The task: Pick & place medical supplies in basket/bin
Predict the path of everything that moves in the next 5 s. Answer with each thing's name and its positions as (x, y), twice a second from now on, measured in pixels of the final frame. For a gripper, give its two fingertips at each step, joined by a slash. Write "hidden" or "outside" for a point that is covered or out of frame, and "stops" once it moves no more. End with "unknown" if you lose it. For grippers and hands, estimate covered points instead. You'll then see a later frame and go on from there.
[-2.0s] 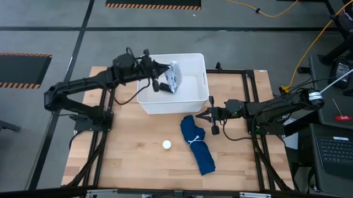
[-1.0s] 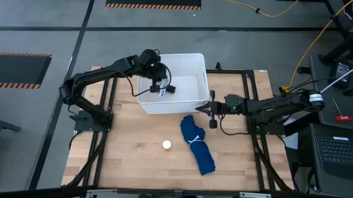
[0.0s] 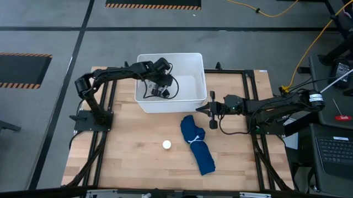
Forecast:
robot's left gripper: (168, 84)/(168, 84) (169, 82)/(168, 86) (170, 76)/(168, 81) (168, 75)/(167, 79) (153, 89)/(153, 89) (147, 102)/(147, 102) (142, 118)/(142, 118) stops
robot's right gripper: (196, 110)/(196, 109) (196, 110)/(196, 110) (196, 111)/(196, 110) (196, 111)/(196, 110) (197, 111)/(197, 111) (196, 114)/(196, 114) (201, 126)/(201, 126) (203, 144)/(203, 144) (205, 155)/(205, 155) stops

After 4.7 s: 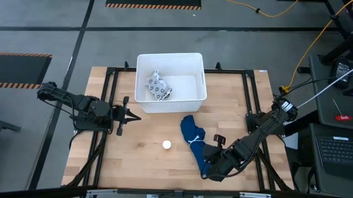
robot's right gripper: (206, 157)/(206, 156) (205, 156)/(205, 155) (203, 157)/(206, 149) (201, 156)/(208, 145) (196, 153)/(205, 143) (192, 152)/(200, 142) (192, 151)/(200, 142) (194, 149)/(200, 143) (196, 148)/(200, 143) (199, 147)/(202, 140) (196, 152)/(199, 145)

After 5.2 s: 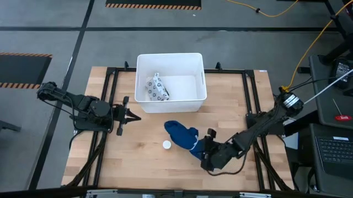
rolled blue cloth: (191, 143) (190, 133) (188, 108) (185, 83) (182, 67) (178, 63) (175, 64) (174, 70) (174, 75) (174, 80) (174, 81)
robot's left gripper: (141, 119)/(141, 119) (142, 119)/(142, 119) (142, 116)/(142, 117) (142, 100)/(142, 100) (140, 96)/(140, 97) stops
robot's right gripper: (194, 150)/(195, 143) (194, 141)/(194, 133) (187, 119)/(187, 110) (186, 91)/(188, 83) (182, 72)/(184, 64) (178, 68)/(181, 61) (175, 68)/(178, 62) (175, 75)/(177, 69) (173, 82)/(175, 76) (174, 85)/(176, 80) (174, 85)/(176, 80)

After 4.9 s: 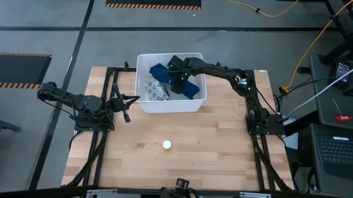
robot's left gripper: (140, 96)/(140, 97) (140, 96)/(140, 97) (140, 96)/(140, 97) (140, 96)/(140, 97) (140, 97)/(140, 97) (140, 97)/(140, 97) (140, 97)/(140, 97) (143, 103)/(143, 103) (153, 113)/(153, 113) (154, 133)/(154, 133) (155, 139)/(155, 142)
robot's right gripper: (174, 85)/(176, 80) (174, 84)/(176, 81) (175, 88)/(178, 80) (175, 87)/(179, 77) (178, 82)/(181, 71) (182, 81)/(186, 70) (190, 89)/(193, 76) (192, 89)/(195, 76) (192, 105)/(192, 91) (197, 132)/(196, 117) (198, 135)/(198, 121)

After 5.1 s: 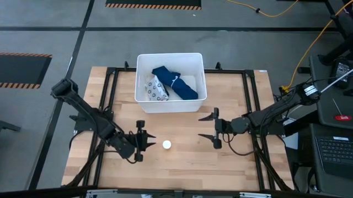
orange pill bottle with white cap: (167, 145) (167, 145) (167, 145) (167, 145) (167, 146) (167, 145) (165, 143) (162, 137) (158, 121) (158, 100) (162, 85)
robot's left gripper: (156, 138)/(156, 142) (159, 136)/(159, 147) (159, 138)/(160, 149) (164, 140)/(166, 149) (169, 141)/(170, 151) (169, 141)/(170, 150) (171, 144)/(171, 152) (164, 134)/(164, 141) (158, 118)/(159, 126) (159, 97)/(161, 105) (161, 79)/(162, 87)

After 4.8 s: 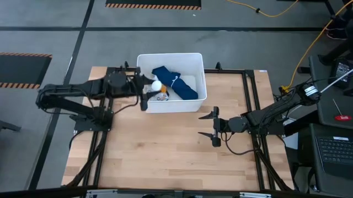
orange pill bottle with white cap: (159, 87) (166, 82) (173, 79) (174, 84) (174, 87) (174, 89) (173, 91) (174, 92) (173, 96) stops
robot's left gripper: (159, 83)/(161, 91) (166, 78)/(167, 86) (174, 75)/(174, 83) (176, 81)/(176, 88) (176, 88)/(175, 93) (174, 89)/(173, 95) (174, 89)/(173, 95) (175, 89)/(174, 96) (176, 86)/(175, 94) (170, 76)/(168, 84) (160, 83)/(160, 84)

